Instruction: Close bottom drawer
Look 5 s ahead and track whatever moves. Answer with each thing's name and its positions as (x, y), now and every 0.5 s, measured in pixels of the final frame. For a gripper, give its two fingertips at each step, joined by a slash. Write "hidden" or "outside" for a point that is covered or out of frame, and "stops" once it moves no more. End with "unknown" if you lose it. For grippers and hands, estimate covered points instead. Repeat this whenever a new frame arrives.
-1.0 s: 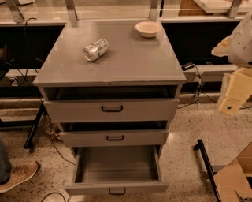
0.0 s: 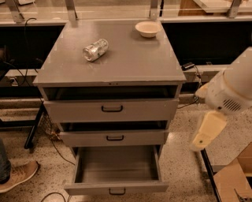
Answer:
white gripper with yellow fingers: (195, 149)/(196, 94) (173, 172)/(180, 126) (164, 179)/(175, 136) (161, 182)/(174, 141) (158, 190)/(173, 154) (155, 194)/(170, 162) (149, 198)/(163, 172) (147, 199)/(161, 174) (144, 200)/(156, 180) (145, 198)/(152, 178) (145, 193)/(151, 177)

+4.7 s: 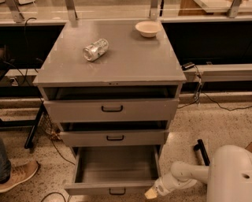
gray drawer with black handle: (117, 170) (117, 167) (117, 165) (117, 164) (117, 163) (117, 159) (117, 156) (117, 153) (117, 152) (117, 150) (117, 149)
white gripper with yellow fingers: (146, 196)/(152, 178) (145, 191)/(151, 176) (144, 188)/(150, 176) (144, 186)/(150, 176) (144, 186)/(150, 176) (143, 181)/(149, 172) (141, 176)/(147, 168) (139, 172)/(145, 164) (138, 166)/(144, 161) (137, 163)/(143, 158) (139, 163)/(145, 158)

